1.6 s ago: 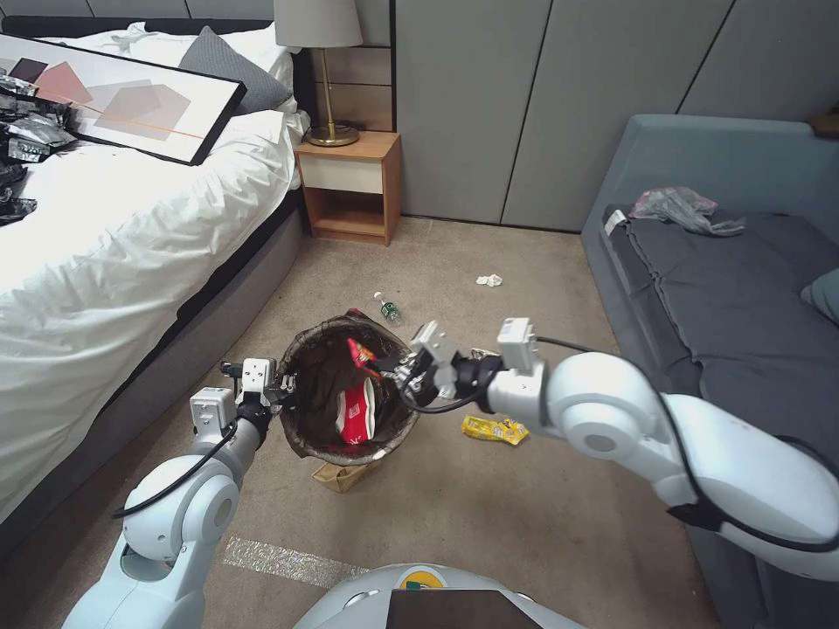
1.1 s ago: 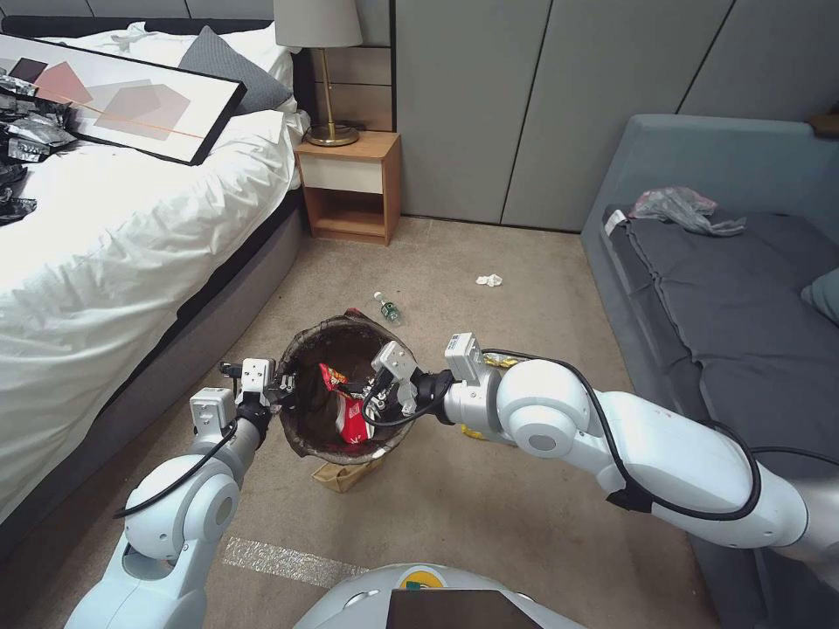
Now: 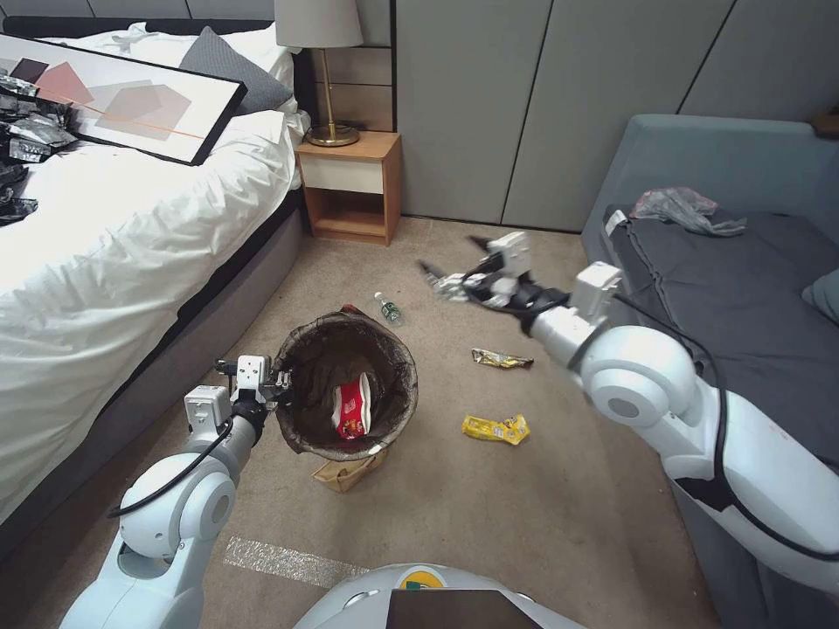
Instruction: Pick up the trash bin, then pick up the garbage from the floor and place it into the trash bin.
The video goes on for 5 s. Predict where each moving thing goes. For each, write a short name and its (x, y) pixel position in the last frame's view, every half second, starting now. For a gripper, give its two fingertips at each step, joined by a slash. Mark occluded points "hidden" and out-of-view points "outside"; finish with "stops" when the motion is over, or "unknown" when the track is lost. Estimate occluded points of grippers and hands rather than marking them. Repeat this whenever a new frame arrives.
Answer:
yellow snack wrapper: (494, 429) (494, 429) (494, 429) (494, 429) (494, 429) (494, 429) (493, 428) (491, 428) (488, 427) (494, 424) (513, 394)
robot's right gripper: (397, 308)/(358, 342) (588, 210)/(525, 221) (620, 382)/(560, 376) (572, 382)/(525, 386) (522, 399)/(485, 411) (519, 413)/(485, 429) (517, 413)/(486, 432) (504, 416)/(475, 436) (500, 426)/(479, 440) (496, 429)/(486, 435) (508, 399)/(508, 399)

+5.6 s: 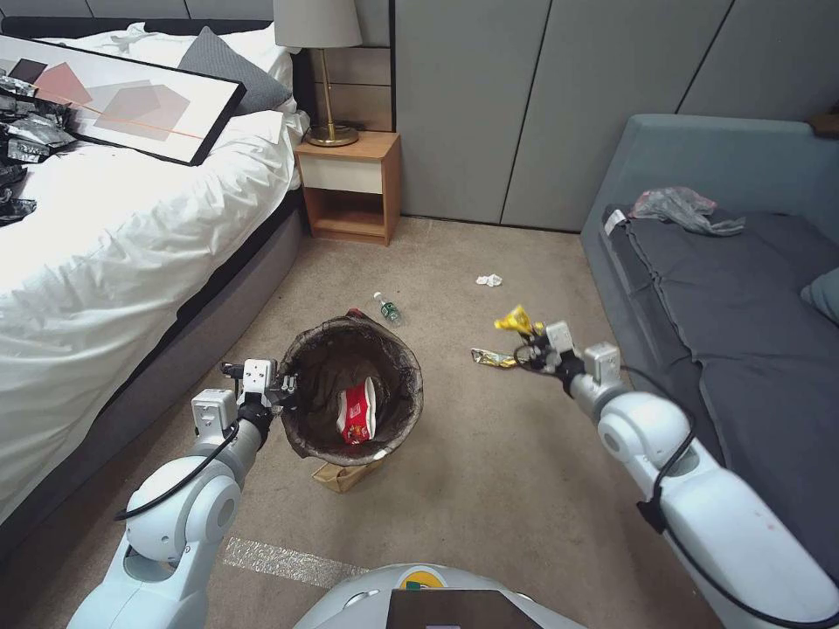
yellow snack wrapper: (520, 322) (430, 337) (340, 352) (342, 388) (354, 411) (352, 407) stops
robot's right gripper: (523, 328)/(522, 329) (428, 288)/(428, 288) (339, 363)/(339, 364) (342, 383)/(339, 389) (359, 360)/(337, 391) (376, 329)/(338, 362) (538, 235)/(487, 241) (641, 349)/(582, 339) (643, 367)/(583, 355) (636, 357)/(578, 345) (636, 354)/(577, 342)

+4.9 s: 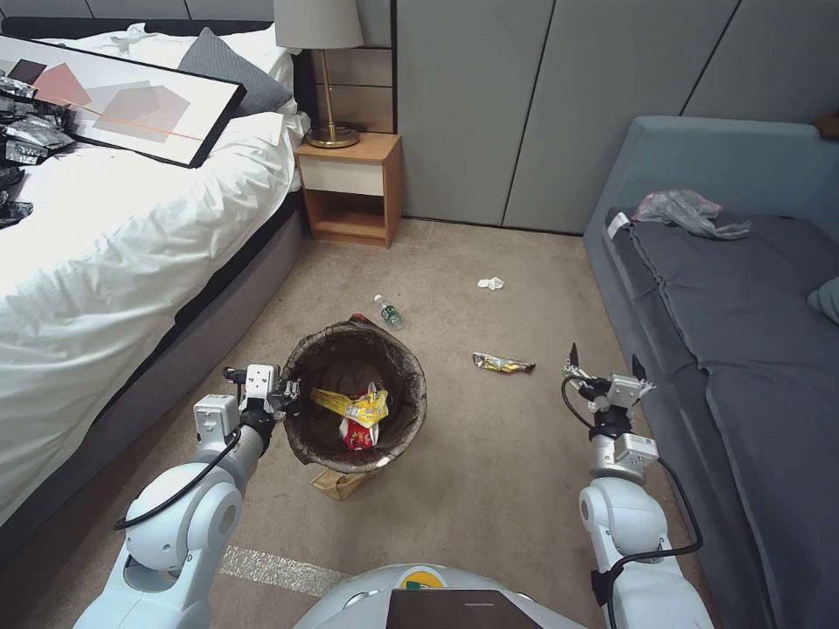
gold and silver foil wrapper: (503, 363) (505, 372) (507, 380) (508, 387) (508, 392) (498, 391) (459, 383) (417, 380) (415, 381) (415, 389) (417, 403)
robot's right gripper: (636, 354)/(578, 342) (634, 352)/(576, 341) (634, 353)/(577, 341) (633, 354)/(577, 342) (631, 355)/(574, 343) (627, 357)/(570, 346) (624, 358)/(568, 348) (618, 356)/(562, 347) stops

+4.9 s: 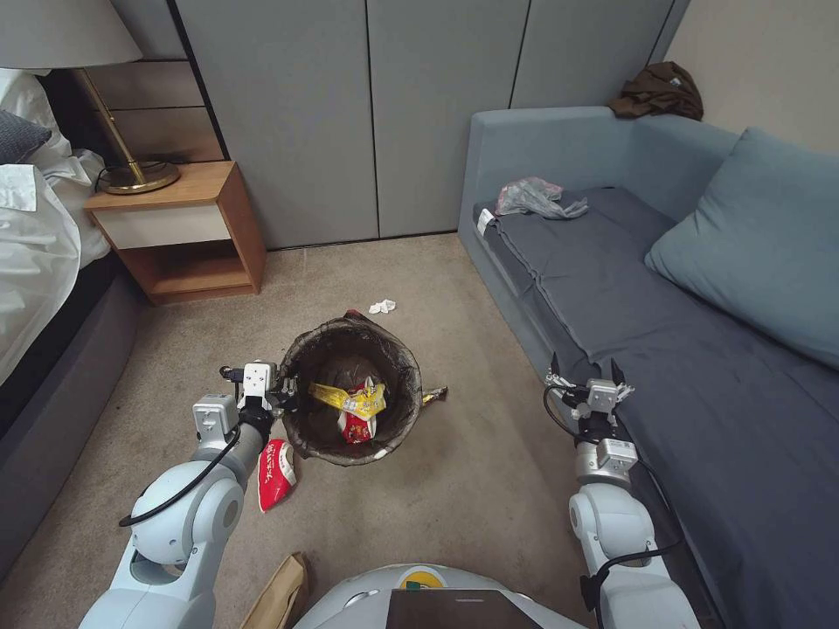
gold and silver foil wrapper: (417, 401) (416, 413) (418, 430) (417, 451) (417, 462) (420, 462) (436, 463) (453, 466) stops
robot's right gripper: (613, 359)/(557, 351) (614, 359)/(558, 352) (612, 359)/(556, 352) (612, 359)/(556, 352) (612, 360)/(556, 352) (612, 361)/(557, 353) (611, 362)/(556, 354) (610, 363)/(554, 356) (566, 365)/(519, 354) (468, 389)/(436, 368) (467, 425)/(437, 401)

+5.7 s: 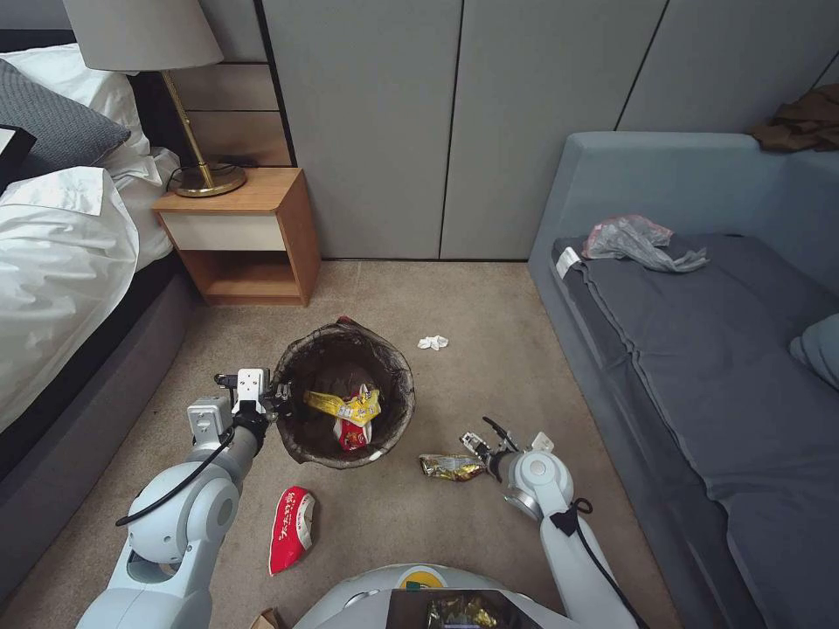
gold and silver foil wrapper: (458, 467) (454, 464) (450, 462) (449, 461) (451, 463) (453, 466) (451, 469) (448, 472) (451, 465) (459, 456) (478, 377)
robot's right gripper: (486, 469)/(459, 438) (493, 490)/(469, 455) (482, 481)/(460, 447) (484, 477)/(461, 444) (486, 491)/(462, 457) (491, 500)/(465, 465) (490, 500)/(469, 474) (481, 485)/(475, 478) (473, 479)/(473, 479) (492, 446)/(492, 446) (511, 359)/(511, 359)

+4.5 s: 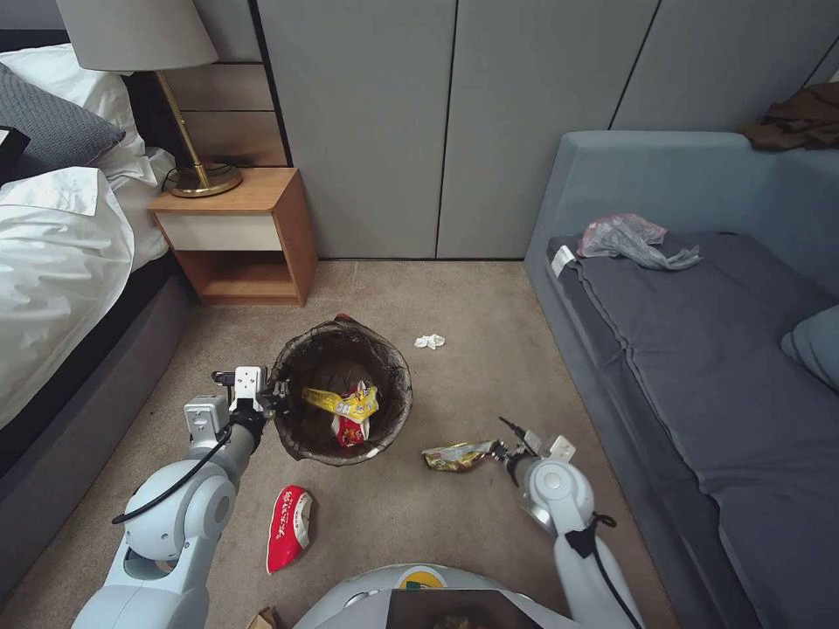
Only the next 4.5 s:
small red snack wrapper: (349, 434) (353, 444) (358, 447) (356, 449) (355, 448) stops
yellow snack wrapper: (342, 401) (346, 411) (351, 416) (350, 416) (348, 415) (343, 414) (342, 412) stops
gold and silver foil wrapper: (459, 456) (478, 377) (455, 298) (403, 307) (378, 363) (342, 372) (364, 406) (357, 397) stops
robot's right gripper: (492, 446)/(492, 446) (511, 359)/(511, 359) (502, 261)/(502, 261) (463, 263)/(463, 263) (409, 320)/(409, 320) (369, 329)/(369, 329) (376, 331)/(355, 343) (434, 273)/(389, 286) (631, 233)/(572, 231) (627, 333)/(568, 329)

